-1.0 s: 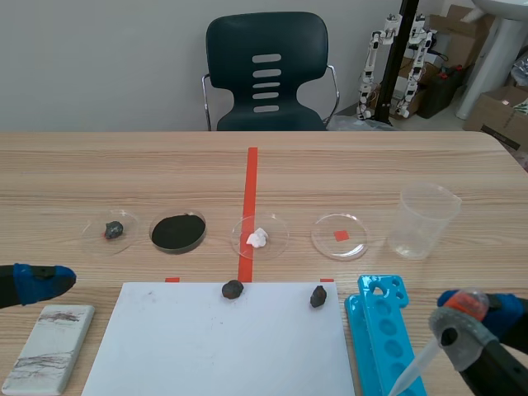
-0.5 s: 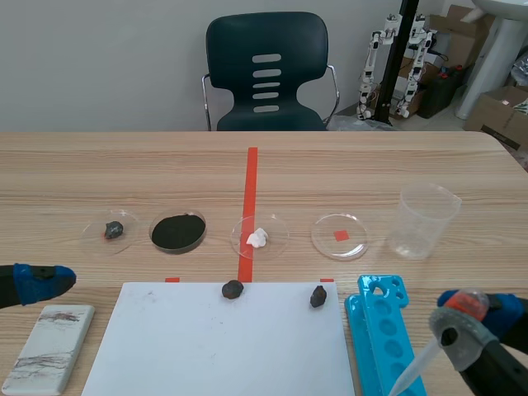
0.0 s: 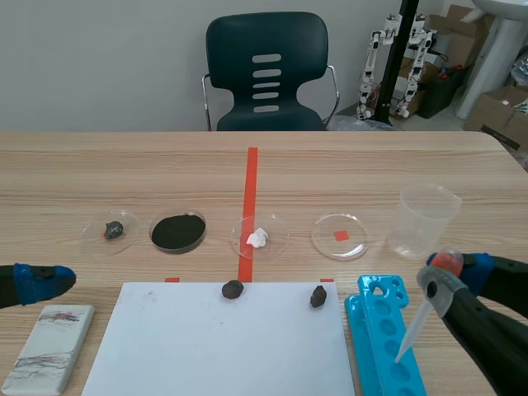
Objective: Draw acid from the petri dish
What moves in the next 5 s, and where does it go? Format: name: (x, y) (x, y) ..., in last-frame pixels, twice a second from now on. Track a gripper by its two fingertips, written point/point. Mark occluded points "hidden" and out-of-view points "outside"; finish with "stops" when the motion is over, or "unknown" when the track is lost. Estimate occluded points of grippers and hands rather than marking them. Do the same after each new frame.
clear plastic dropper with red bulb: (428, 298) (427, 141) (392, 161) (358, 180) (346, 188) (345, 196) (346, 205) stops
right gripper: (424, 275)/(432, 262) (422, 118)/(435, 107) (389, 137)/(400, 129) (356, 155)/(364, 151) (344, 165)/(352, 161) (343, 172)/(352, 169) (345, 181)/(353, 178) stops

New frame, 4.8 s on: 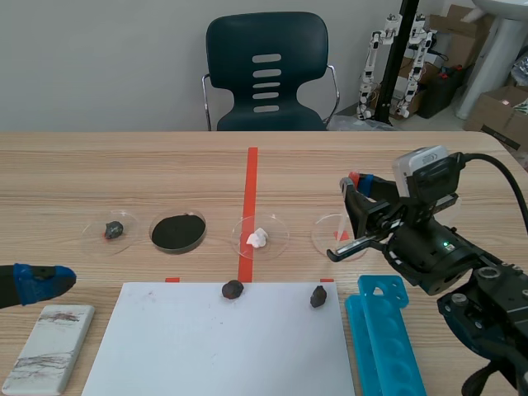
clear plastic dropper with red bulb: (346, 206) (346, 205) (352, 196) (355, 185) (363, 183) (424, 256) (449, 278) (453, 277) stops
right gripper: (345, 182)/(356, 180) (345, 182)/(356, 180) (350, 173)/(360, 170) (351, 162)/(361, 158) (354, 162)/(367, 153) (417, 233)/(431, 218) (442, 258)/(455, 239) (446, 257)/(459, 238) stops

